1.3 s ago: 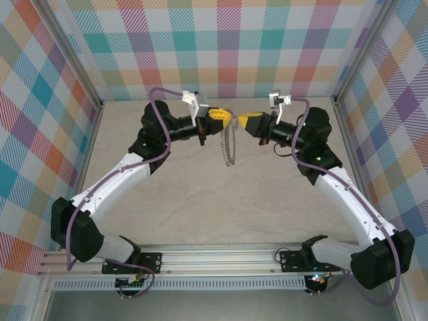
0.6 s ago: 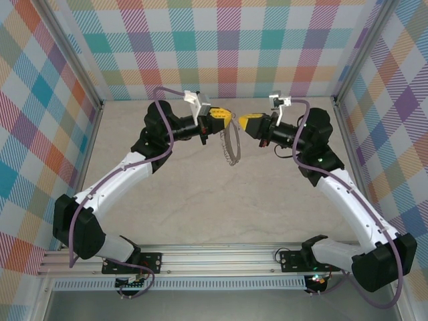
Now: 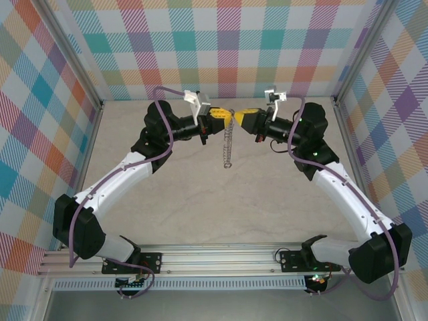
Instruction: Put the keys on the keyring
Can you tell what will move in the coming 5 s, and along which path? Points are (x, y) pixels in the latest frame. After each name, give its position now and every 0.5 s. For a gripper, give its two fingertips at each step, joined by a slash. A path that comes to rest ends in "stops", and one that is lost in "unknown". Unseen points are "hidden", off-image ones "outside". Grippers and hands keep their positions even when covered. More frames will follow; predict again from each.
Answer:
key with lilac tag: (231, 122) (233, 120) (235, 119) (237, 118) (237, 120) (237, 122) (236, 124) (238, 125) (240, 126) stops
robot's left gripper: (231, 116)/(231, 116) (231, 116)/(231, 116) (231, 115)/(231, 115) (230, 115)/(230, 115) (230, 114)/(230, 114) (229, 114)/(229, 115) (231, 118)/(231, 118) (234, 122)/(234, 122) stops
robot's right gripper: (235, 115)/(236, 115) (236, 114)/(236, 113) (238, 112)/(238, 111) (242, 111)/(242, 111) (243, 112)/(243, 112) (243, 116)/(243, 116) (241, 118)/(241, 117) (240, 117)/(241, 116) (242, 118)/(243, 118) (243, 123)/(243, 123) (241, 123)/(242, 123)

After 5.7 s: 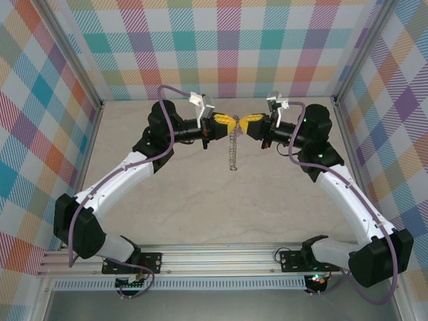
robot's right gripper: (241, 121)/(241, 121) (243, 120)/(244, 120) (244, 123)/(244, 123) (242, 123)/(242, 122) (246, 116)/(246, 116) (247, 118)/(247, 118) (249, 118)/(251, 115) (244, 123)/(244, 119) (242, 126)/(242, 123) (240, 126)/(240, 126) (239, 133)/(239, 130)

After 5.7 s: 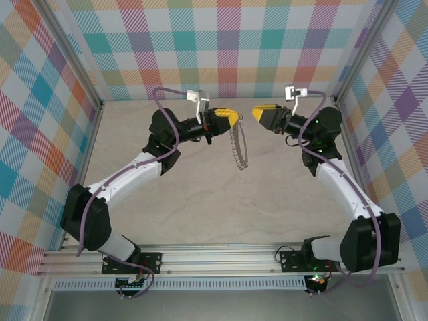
large metal keyring holder: (239, 141) (240, 141) (238, 140) (232, 136) (234, 134) (234, 134) (231, 134) stops
key with lilac tag: (237, 127) (238, 127) (239, 127) (238, 125) (238, 121) (236, 120) (233, 120) stops
robot's left gripper: (237, 115)/(237, 115) (237, 113)/(237, 113) (237, 113)/(237, 113) (234, 111)/(234, 111) (204, 94)/(213, 103) (218, 103)/(220, 107) (220, 104)/(222, 106) (224, 104)/(225, 105) (226, 105)/(228, 107) (229, 108)/(230, 109) (230, 107)/(230, 108)
robot's right gripper: (254, 111)/(255, 108) (244, 112)/(243, 110) (241, 114)/(241, 112) (239, 114)/(239, 114) (238, 106)/(238, 105) (236, 111)/(236, 111) (234, 107)/(234, 107) stops

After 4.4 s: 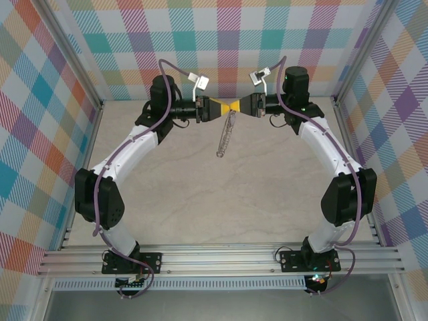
large metal keyring holder: (226, 132) (229, 132) (232, 126) (234, 121) (232, 121) (232, 120) (229, 119) (224, 115) (232, 120) (229, 119) (228, 118)
key with lilac tag: (232, 118) (232, 118) (232, 114) (232, 110) (235, 107) (236, 108) (232, 111) (228, 111) (231, 110) (230, 108) (229, 105)
robot's left gripper: (228, 107)/(229, 109) (230, 108)/(230, 108) (231, 106)/(231, 106) (232, 98)/(232, 98) (233, 96)/(233, 96) (233, 96)/(233, 96) (233, 95)/(233, 95) (232, 98)/(232, 98) (230, 98)/(230, 98) (230, 96)/(230, 96) (227, 94)/(227, 94)
robot's right gripper: (231, 107)/(231, 107) (231, 106)/(231, 106) (232, 104)/(233, 103) (254, 108)/(257, 109) (234, 113)/(240, 112) (234, 108)/(237, 106) (231, 112)/(232, 112) (226, 115)/(227, 115) (225, 119)/(228, 118) (247, 100)/(249, 100) (236, 91)/(237, 93)

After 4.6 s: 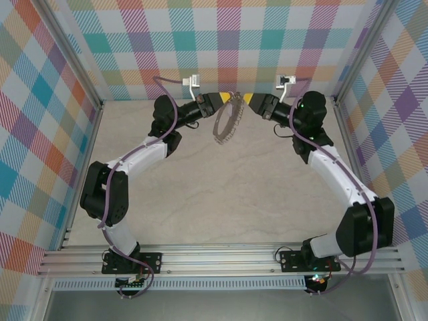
key with lilac tag: (229, 107) (229, 105) (228, 104) (228, 105) (232, 103) (238, 101) (236, 102) stops
robot's left gripper: (229, 95)/(229, 95) (227, 94)/(227, 94) (227, 93)/(227, 93) (228, 93)/(228, 93) (227, 93)/(227, 93) (219, 95)/(222, 94) (222, 89)/(223, 89) (227, 91)/(228, 91) (230, 92)/(231, 92) (231, 91)/(232, 91) (233, 89)/(233, 89)
robot's right gripper: (245, 96)/(248, 97) (234, 92)/(235, 93) (234, 91)/(235, 92) (230, 89)/(231, 90) (230, 90)/(230, 90) (239, 87)/(239, 87) (236, 88)/(236, 88) (234, 89)/(233, 89) (232, 89)/(232, 90) (232, 89)/(232, 89) (237, 86)/(237, 89)

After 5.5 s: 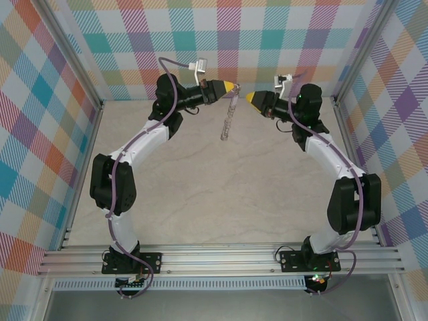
robot's right gripper: (246, 97)/(248, 100) (238, 101)/(241, 102) (231, 98)/(235, 97) (229, 100)/(229, 100) (223, 103)/(223, 103) (223, 107)/(227, 106) (243, 94)/(247, 95) (239, 84)/(240, 87) (234, 82)/(235, 84) stops

